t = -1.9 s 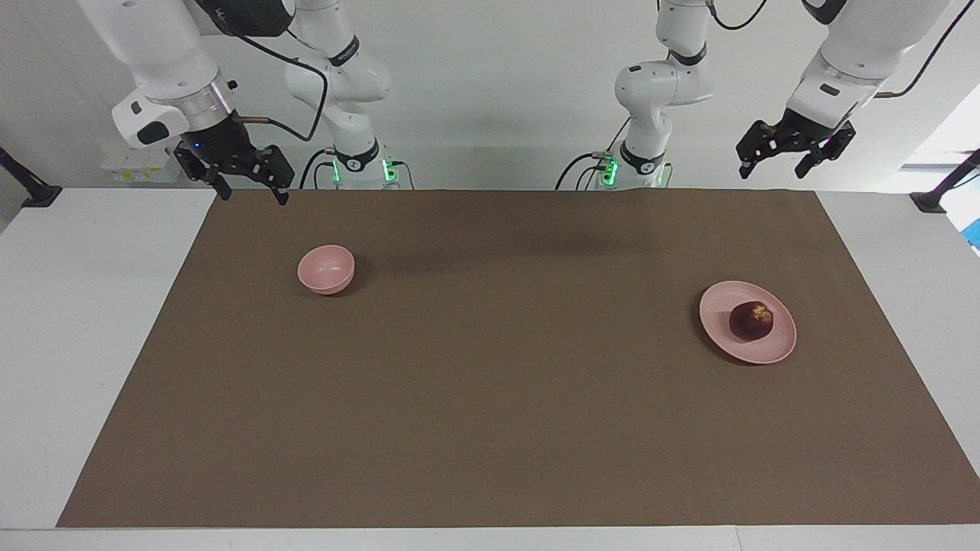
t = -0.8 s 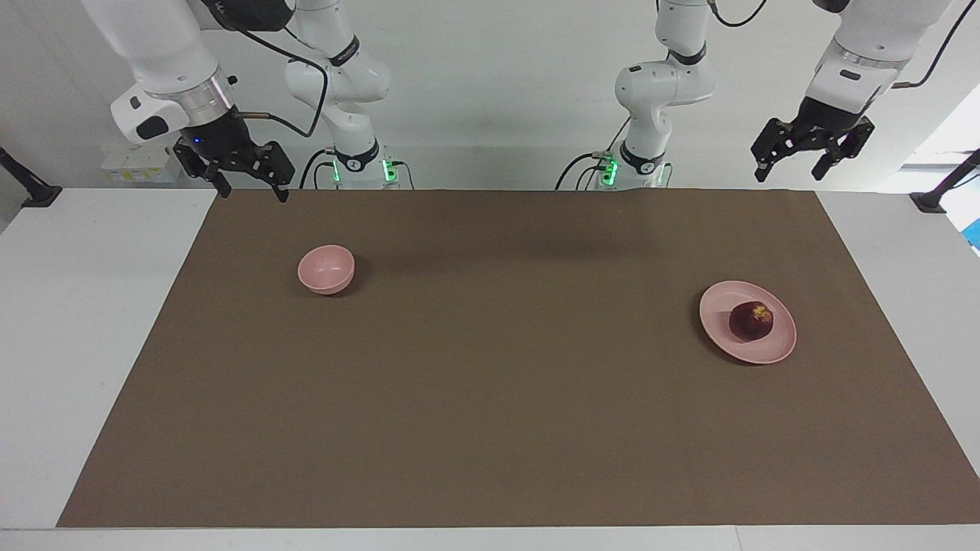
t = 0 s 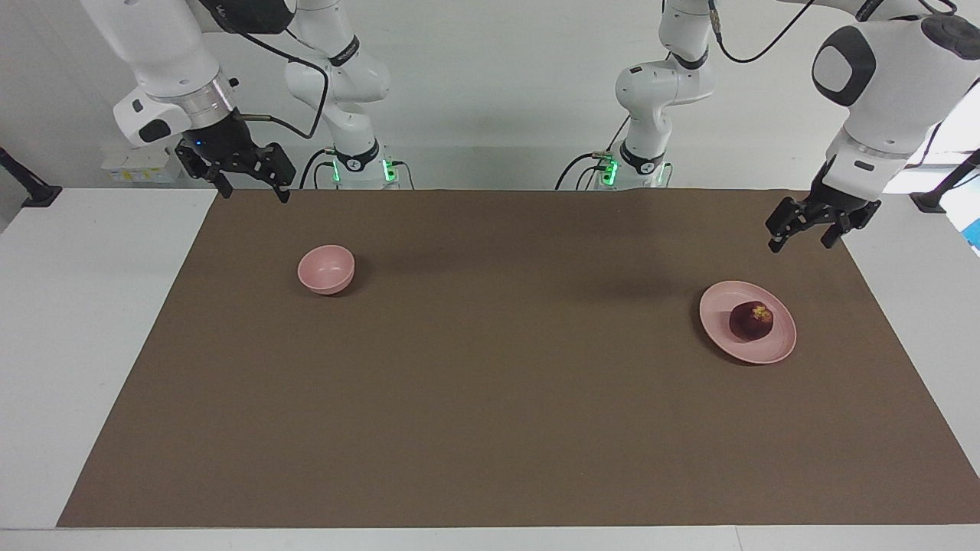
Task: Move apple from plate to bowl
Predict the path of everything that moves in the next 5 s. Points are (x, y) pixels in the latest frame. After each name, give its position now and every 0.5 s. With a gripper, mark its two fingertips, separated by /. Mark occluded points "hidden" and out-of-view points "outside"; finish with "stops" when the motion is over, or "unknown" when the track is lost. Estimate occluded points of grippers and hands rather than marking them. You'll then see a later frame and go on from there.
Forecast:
dark red apple: (750, 320) (750, 320) (750, 320) (750, 320) (751, 320) (755, 313) (710, 280) (680, 257) (625, 248) (576, 239) (562, 233)
robot's left gripper: (776, 257)/(824, 253) (762, 306)/(805, 300) (739, 329)/(776, 321) (735, 327)/(769, 319) (736, 328)/(761, 322) (745, 316)/(765, 312) (703, 285)/(717, 286) (671, 251)/(681, 255) (592, 244)/(606, 248) (568, 238)/(582, 242) (554, 233)/(569, 238)
robot's right gripper: (230, 194)/(283, 198) (234, 192)/(286, 197) (242, 193)/(294, 196) (279, 206)/(329, 205) (336, 210)/(379, 203) (397, 216)/(433, 211) (463, 210)/(491, 222) (516, 217)/(531, 246) (545, 215)/(555, 249) (548, 216)/(558, 251) (553, 220)/(560, 254)

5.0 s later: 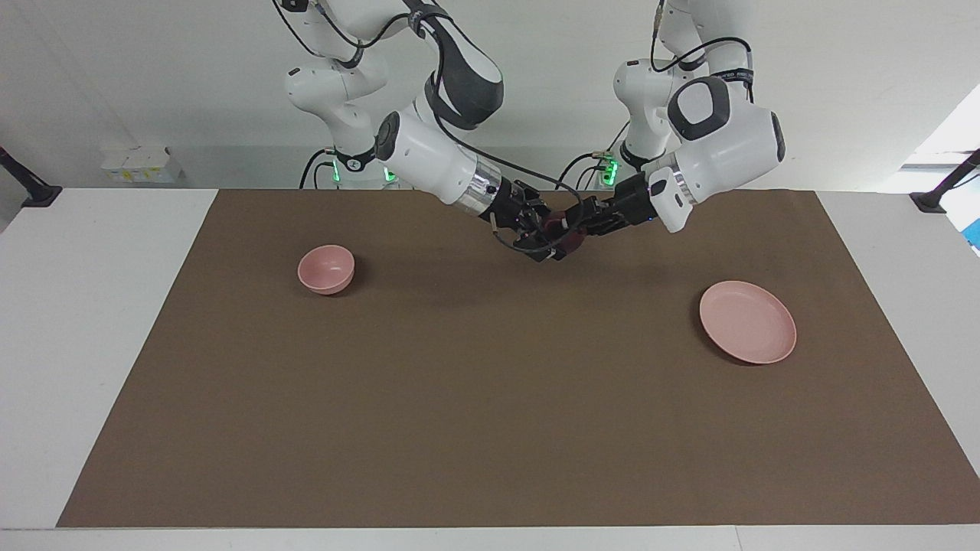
dark red apple: (562, 233) (562, 233) (543, 236) (482, 234) (402, 246) (348, 253) (319, 261) (323, 268) stops
robot's left gripper: (553, 233)/(568, 237) (554, 233)/(569, 238) (568, 218)/(592, 225) (648, 222)/(684, 224) (703, 213)/(755, 214) (730, 177)/(785, 177) (738, 179)/(792, 179) stops
robot's right gripper: (554, 220)/(561, 254) (557, 222)/(563, 250) (520, 223)/(529, 248) (456, 224)/(472, 244) (387, 240)/(411, 255) (324, 248)/(350, 260) (307, 261)/(331, 269) (291, 252)/(329, 261) (251, 233)/(300, 236) (227, 187)/(281, 191) (227, 198)/(281, 202)

